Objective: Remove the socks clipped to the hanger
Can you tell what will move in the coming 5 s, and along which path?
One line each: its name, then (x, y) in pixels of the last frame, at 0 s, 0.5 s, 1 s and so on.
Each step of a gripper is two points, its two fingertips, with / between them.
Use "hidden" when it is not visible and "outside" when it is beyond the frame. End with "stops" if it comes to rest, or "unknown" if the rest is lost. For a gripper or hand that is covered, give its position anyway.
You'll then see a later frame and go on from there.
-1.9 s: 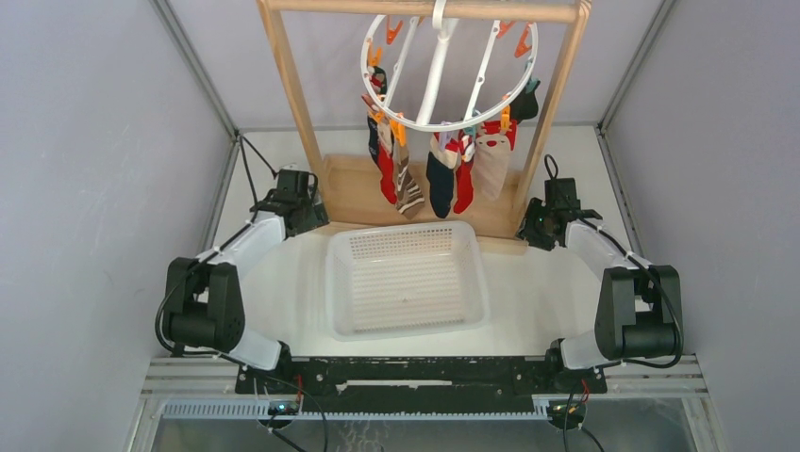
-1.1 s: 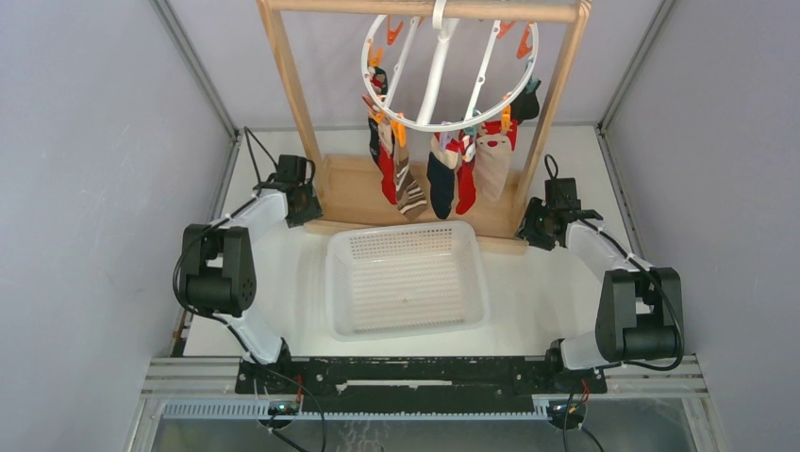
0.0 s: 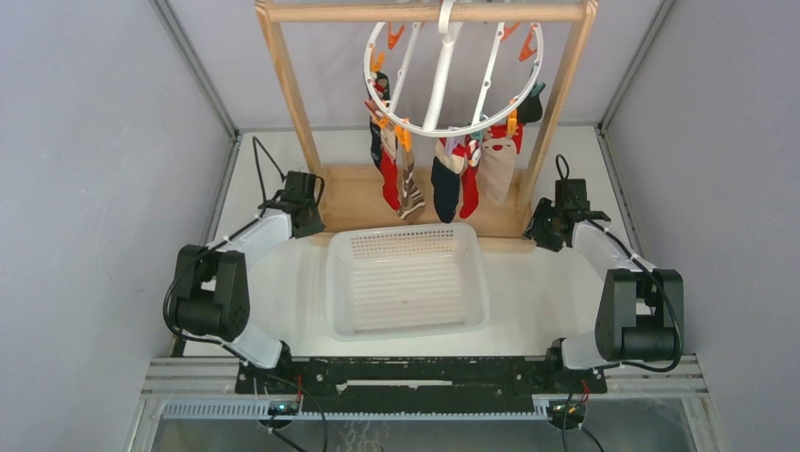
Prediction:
white plastic basket: (406, 282) (408, 282) (408, 282) (407, 282) (405, 282) (407, 286) (409, 296) (412, 298) stops
robot's left gripper: (310, 231)/(317, 229) (309, 237)/(323, 233) (299, 231)/(334, 223) (305, 235)/(341, 229) (315, 245)/(352, 242) (322, 250)/(359, 250) (326, 251)/(363, 253) (328, 252)/(365, 252) (329, 253)/(365, 254) (332, 267)/(368, 267) (341, 275)/(376, 277)
robot's right gripper: (523, 236)/(537, 243) (523, 235)/(540, 244) (509, 223)/(534, 231) (486, 255)/(511, 256) (462, 291)/(483, 288) (476, 295)/(482, 295) (479, 308)/(484, 308) (487, 315)/(492, 315) (492, 317)/(498, 317) (490, 315)/(496, 315) (484, 316)/(508, 318)

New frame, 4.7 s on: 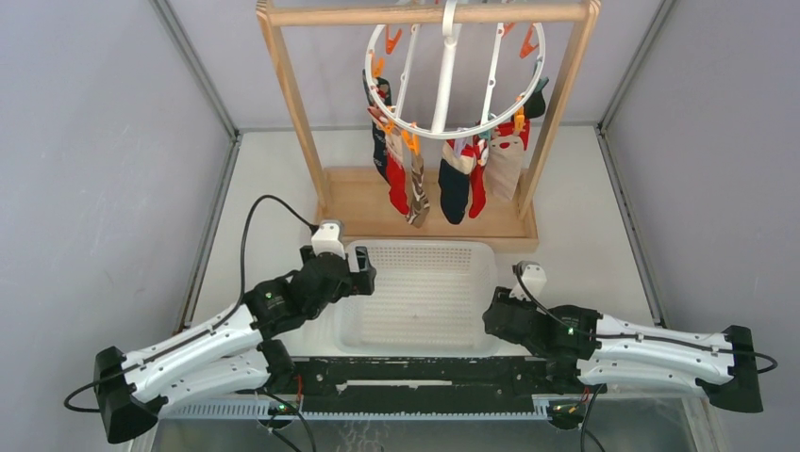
robot's left gripper: (338, 269)/(373, 270) (340, 278)/(375, 278) (350, 289)/(385, 292) (355, 294)/(390, 300) (373, 307)/(409, 317) (376, 320)/(412, 330) (371, 332)/(407, 341) (371, 336)/(406, 346) (339, 292)/(376, 296) (321, 248)/(361, 251) (331, 223)/(371, 228)
robot's right gripper: (486, 316)/(501, 317) (486, 313)/(510, 315) (486, 304)/(511, 306) (479, 300)/(507, 298) (482, 298)/(509, 296) (474, 301)/(501, 297) (476, 301)/(502, 298) (477, 301)/(504, 298) (475, 295)/(505, 291) (481, 258)/(511, 257) (474, 218)/(487, 217)

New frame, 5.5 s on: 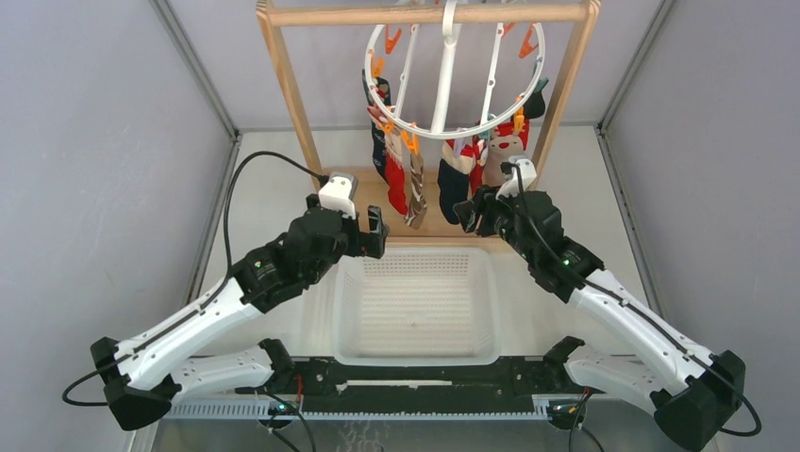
navy sock with beige and red cuff: (454, 181) (453, 180) (454, 181) (454, 180) (450, 181) (452, 183) (455, 186) (456, 190) (454, 193) stops
robot's left gripper: (347, 218)/(386, 226) (343, 219)/(382, 227) (339, 230)/(377, 237) (346, 231)/(383, 238) (349, 231)/(385, 238) (358, 231)/(392, 238) (364, 231)/(398, 238) (380, 235)/(410, 244) (391, 232)/(420, 244) (406, 236)/(434, 251) (416, 236)/(445, 252)
robot's right gripper: (457, 205)/(476, 202) (440, 211)/(459, 205) (456, 215)/(476, 212) (456, 209)/(474, 206) (448, 207)/(462, 204) (452, 205)/(455, 204) (458, 206)/(458, 206) (457, 213)/(457, 213) (452, 218)/(452, 218) (449, 219)/(449, 219) (446, 223)/(446, 223)

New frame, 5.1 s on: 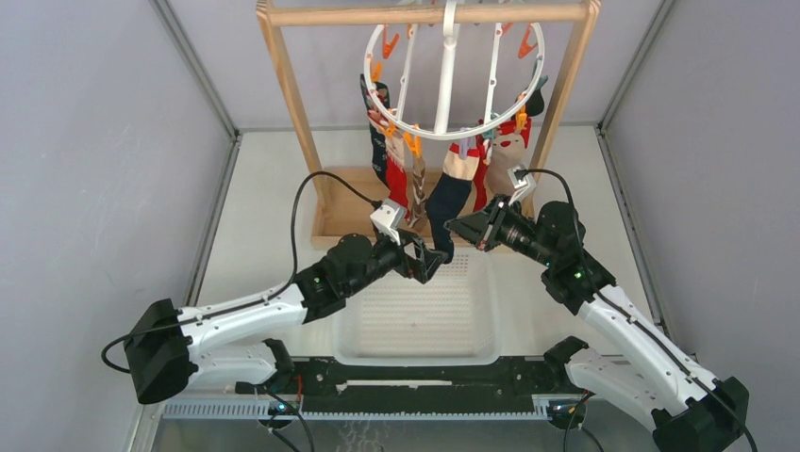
navy sock with beige and red cuff: (450, 197) (450, 197) (450, 197) (449, 198) (450, 200) (448, 203) (444, 204) (441, 202) (436, 199) (428, 189) (424, 185)
robot's left gripper: (418, 235)/(446, 252) (430, 231)/(457, 251) (434, 227)/(461, 247) (438, 226)/(459, 243) (443, 234)/(453, 242) (448, 243)/(448, 243) (443, 244)/(443, 244) (437, 239)/(438, 239) (430, 232)/(430, 232) (420, 213)/(420, 213) (419, 202)/(419, 202)
robot's right gripper: (446, 223)/(446, 223) (446, 223)/(446, 223) (446, 223)/(446, 223) (445, 227)/(445, 227) (444, 228)/(444, 228) (444, 230)/(444, 230) (445, 233)/(462, 232) (450, 248)/(470, 242) (451, 225)/(471, 216) (444, 180)/(467, 170) (438, 166)/(456, 159)

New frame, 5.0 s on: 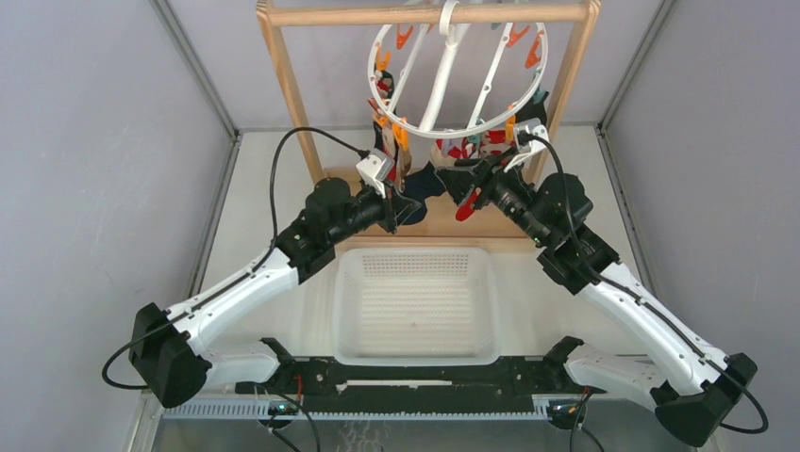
navy sock with beige and red cuff: (424, 185) (424, 185) (425, 185) (425, 185) (422, 184) (420, 184) (420, 184) (420, 185) (414, 193) (399, 222) (400, 219)
robot's right gripper: (438, 168)/(456, 161) (442, 153)/(464, 148) (442, 149)/(464, 145) (439, 146)/(462, 141) (439, 142)/(462, 135) (444, 139)/(464, 132) (443, 139)/(460, 133) (441, 137)/(454, 133) stops

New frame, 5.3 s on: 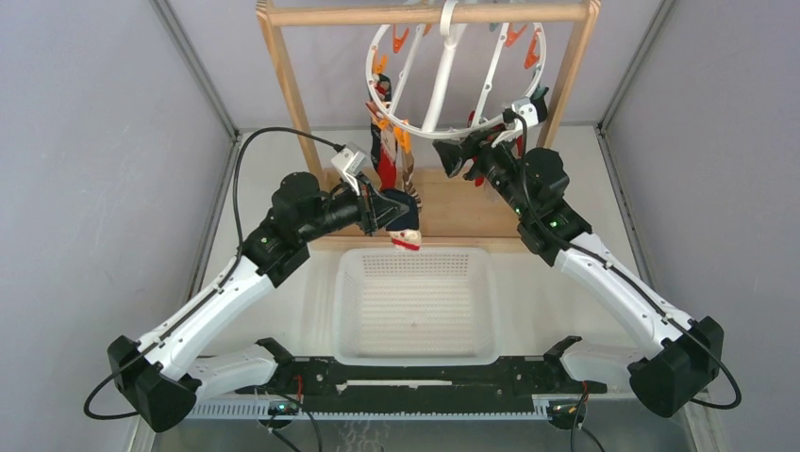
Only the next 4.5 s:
navy sock with beige and red cuff: (400, 217) (403, 214) (414, 231) (429, 251) (440, 269) (450, 286) (449, 296) (449, 306) stops
robot's left gripper: (407, 206)/(407, 206) (406, 209)/(406, 209) (420, 224)/(420, 225) (442, 246)/(442, 246) (457, 259)/(459, 260) (450, 293)/(458, 296) (442, 318)/(454, 323) (428, 313)/(455, 325) (419, 305)/(446, 320) (405, 303)/(433, 319)
robot's right gripper: (437, 140)/(462, 133) (442, 158)/(468, 150) (458, 208)/(484, 201) (486, 236)/(512, 230) (490, 248)/(516, 242) (497, 255)/(523, 249) (496, 260)/(521, 255) (490, 265)/(518, 259) (476, 285)/(502, 277) (464, 285)/(489, 279)

